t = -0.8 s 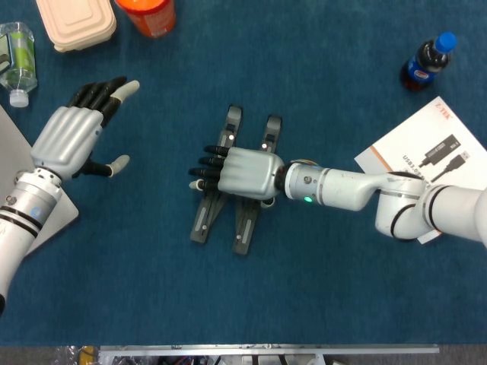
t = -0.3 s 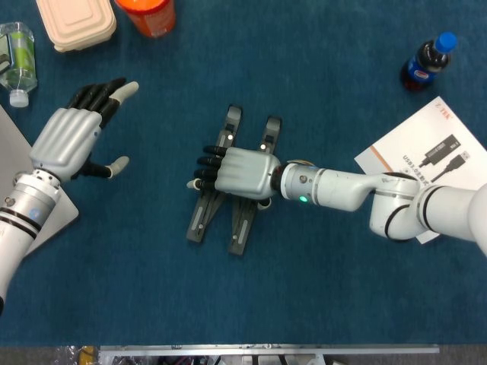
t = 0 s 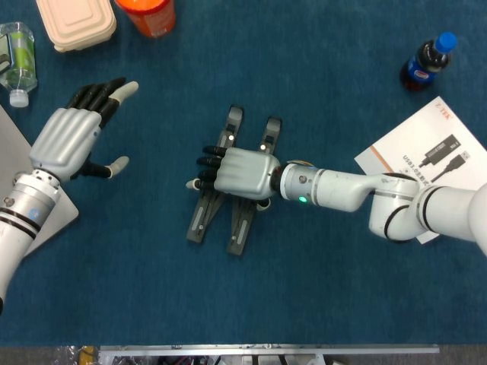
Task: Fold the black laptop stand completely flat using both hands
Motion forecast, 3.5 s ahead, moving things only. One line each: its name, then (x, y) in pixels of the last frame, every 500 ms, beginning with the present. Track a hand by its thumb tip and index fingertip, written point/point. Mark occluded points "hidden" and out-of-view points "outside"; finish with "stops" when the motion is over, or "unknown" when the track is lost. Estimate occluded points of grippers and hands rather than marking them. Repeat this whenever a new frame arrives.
black laptop stand: (234, 180) (237, 181) (246, 183) stops
left robot hand: (126, 159)/(136, 84) (130, 161)/(141, 87) (134, 163)/(145, 90) (135, 163)/(146, 90) (126, 165)/(137, 91) (85, 162)/(89, 88) (49, 170)/(44, 94) (32, 182)/(21, 106)
right robot hand: (258, 208)/(186, 185) (257, 208)/(186, 185) (256, 208)/(186, 183) (256, 206)/(186, 179) (281, 188)/(219, 153) (377, 153)/(349, 88) (435, 132)/(428, 49) outside

